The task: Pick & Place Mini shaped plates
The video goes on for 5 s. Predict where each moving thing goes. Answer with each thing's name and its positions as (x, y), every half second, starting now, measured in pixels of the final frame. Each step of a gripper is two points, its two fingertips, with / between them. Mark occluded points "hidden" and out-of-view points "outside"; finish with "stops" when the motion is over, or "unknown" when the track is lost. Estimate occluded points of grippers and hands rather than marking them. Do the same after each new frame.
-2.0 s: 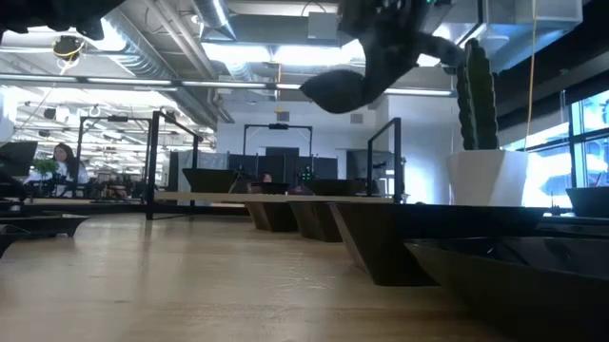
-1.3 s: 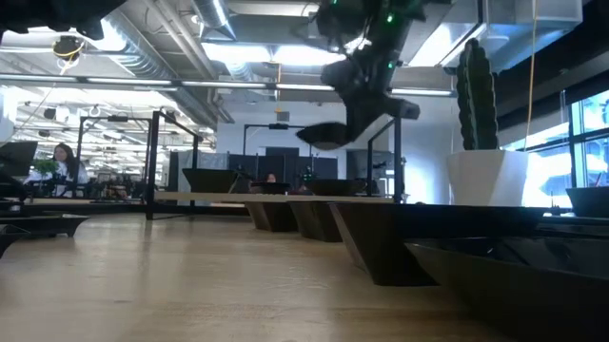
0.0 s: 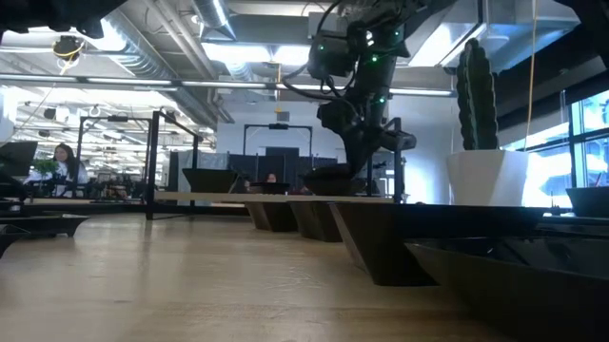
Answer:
black oval dish: (329, 178) (339, 186) stops
robot's left gripper: outside outside outside outside outside outside outside outside outside outside (283, 89)/(283, 89)
robot's right gripper: (353, 166)/(349, 163) (365, 162)/(358, 157) (342, 107)/(337, 102) outside outside outside outside outside (494, 1)/(493, 2) (493, 7)/(492, 8) (493, 18)/(491, 18)

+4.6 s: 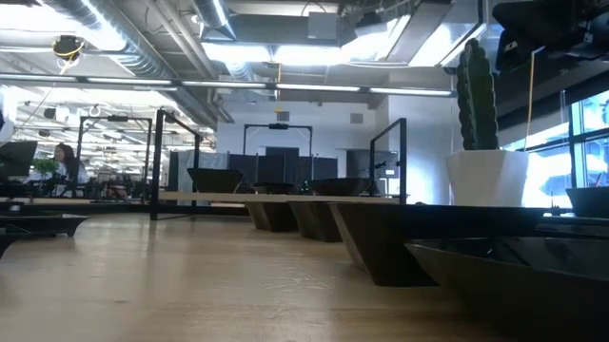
black square bowl: (277, 216) (277, 216) (277, 216) (277, 216) (277, 216) (274, 192) (260, 113) (242, 97) (227, 139) (223, 151) (222, 155)
robot's left gripper: outside (284, 118)/(284, 118) (260, 189)/(243, 194) (262, 209)/(239, 219) (265, 220)/(248, 228) (238, 218)/(238, 218) (268, 87)/(268, 87) (240, 111)/(240, 111) (217, 147)/(217, 147) (216, 154)/(216, 154) (217, 157)/(217, 157)

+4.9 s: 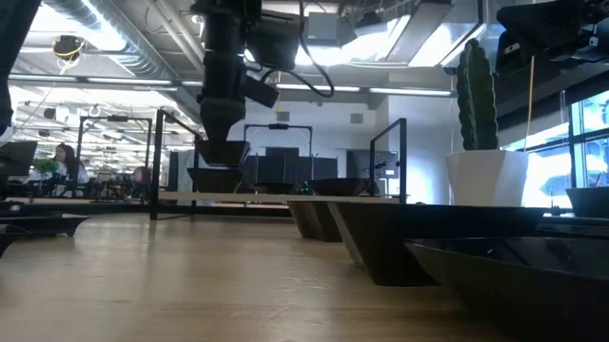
black square bowl: (222, 154) (221, 156) (219, 157) (218, 158) (217, 158) (216, 162) (216, 162) (220, 163) (222, 168) (221, 174) (220, 180)
robot's left gripper: (217, 156)/(217, 156) (215, 158)/(215, 159) (215, 159)/(215, 159) (215, 159)/(215, 160) (217, 158)/(216, 161) (218, 157)/(218, 160) (218, 157)/(218, 158) (222, 157)/(222, 157) (229, 159)/(229, 161) (205, 75)/(203, 75) outside

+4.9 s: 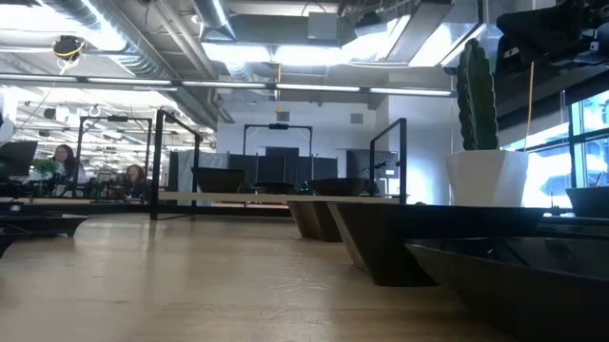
small shallow black plate: (43, 225) (43, 225) (43, 225) (43, 225) (43, 225) (43, 225) (43, 225) (43, 225) (28, 213) (34, 207) (46, 204)
robot's left gripper: outside (172, 34)/(172, 34) (153, 56)/(152, 56) (153, 74)/(153, 74) (153, 72)/(153, 72) stops
robot's right gripper: (498, 21)/(496, 22) (497, 8)/(496, 9) (469, 40)/(468, 40) (332, 56)/(331, 57) (144, 134)/(137, 123) (60, 168)/(59, 148) (43, 181)/(40, 162) (55, 196)/(50, 180) (59, 215)/(55, 203) (59, 210)/(59, 207) (69, 201)/(69, 201)

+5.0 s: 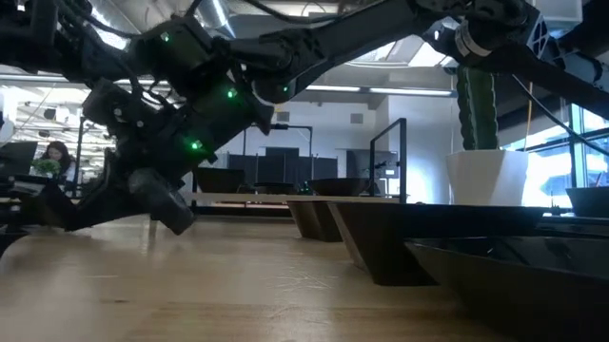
small shallow black plate: (46, 204) (169, 117) (265, 121) (267, 161) (270, 168) (272, 173) (274, 174) (275, 178) (274, 184) stops
robot's right gripper: (69, 201)/(69, 201) (189, 119)/(189, 118) (279, 116)/(279, 116) (281, 155)/(280, 155) (286, 164)/(286, 164) (284, 167)/(284, 167) (285, 169)/(284, 168) (288, 170)/(287, 168) (299, 168)/(297, 164) (286, 129)/(285, 127) outside

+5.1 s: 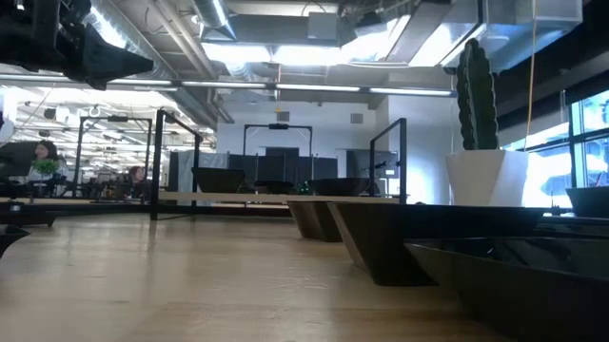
robot's left gripper: (153, 66)/(153, 66) (153, 66)/(153, 66) (153, 67)/(153, 67) (153, 67)/(153, 67) (130, 20)/(130, 20) (147, 47)/(147, 47) (85, 130)/(85, 130) (89, 117)/(89, 120) (74, 165)/(82, 164) (48, 169)/(62, 170) (28, 203)/(33, 211)

